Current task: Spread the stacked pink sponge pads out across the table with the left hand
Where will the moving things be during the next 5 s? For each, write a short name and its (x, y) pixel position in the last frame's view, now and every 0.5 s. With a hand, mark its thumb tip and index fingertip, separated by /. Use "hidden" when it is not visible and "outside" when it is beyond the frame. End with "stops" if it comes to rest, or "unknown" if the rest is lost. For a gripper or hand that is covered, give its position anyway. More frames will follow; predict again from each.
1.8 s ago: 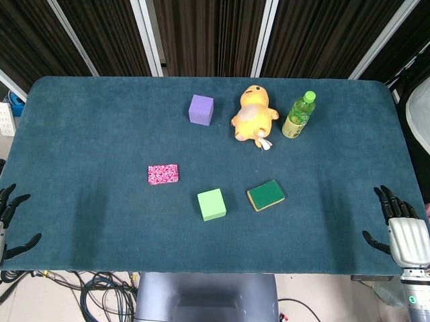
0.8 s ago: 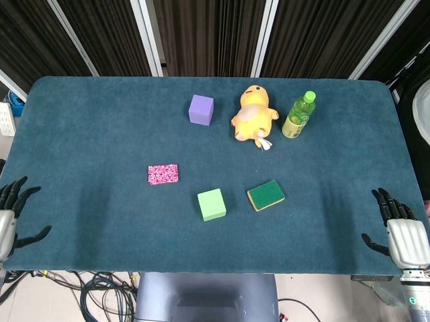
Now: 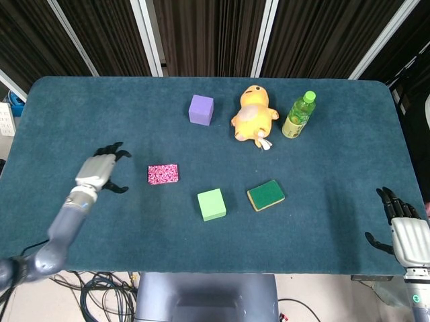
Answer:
pink patterned sponge pad: (163, 174) (163, 174) (163, 174) (163, 174) (163, 174) (163, 174) (164, 173) (164, 173) (164, 171) (173, 168) (195, 169)
left robot hand: (128, 188)/(131, 156) (155, 187)/(159, 157) (159, 186)/(163, 159) (162, 186)/(166, 162) (162, 186)/(166, 164) (162, 185)/(166, 164) (163, 185)/(166, 163) (163, 184)/(166, 163) (162, 183)/(166, 162) (171, 180)/(175, 158) (193, 180)/(197, 158)

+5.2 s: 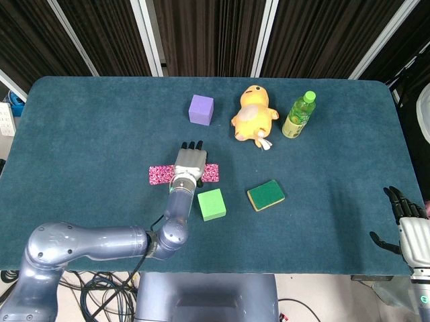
left robot hand: (202, 184)/(206, 162) (202, 185)/(205, 162) (203, 187)/(207, 164) (204, 188)/(207, 165) (202, 188)/(206, 160) (183, 184)/(189, 155) (162, 183)/(167, 157) (160, 187)/(165, 162) stops

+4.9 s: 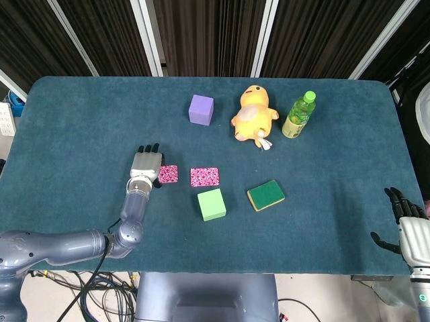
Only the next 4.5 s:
pink patterned sponge pad: (163, 174) (163, 174) (163, 172) (163, 172) (169, 164) (176, 154) (181, 151) stops
left robot hand: (161, 185)/(164, 164) (161, 185)/(164, 164) (162, 184)/(165, 162) (161, 184)/(165, 162) (167, 176)/(169, 154) (174, 165)/(176, 144) (180, 162)/(182, 141) (180, 164)/(182, 140) (181, 162)/(184, 134) (150, 158)/(155, 121)

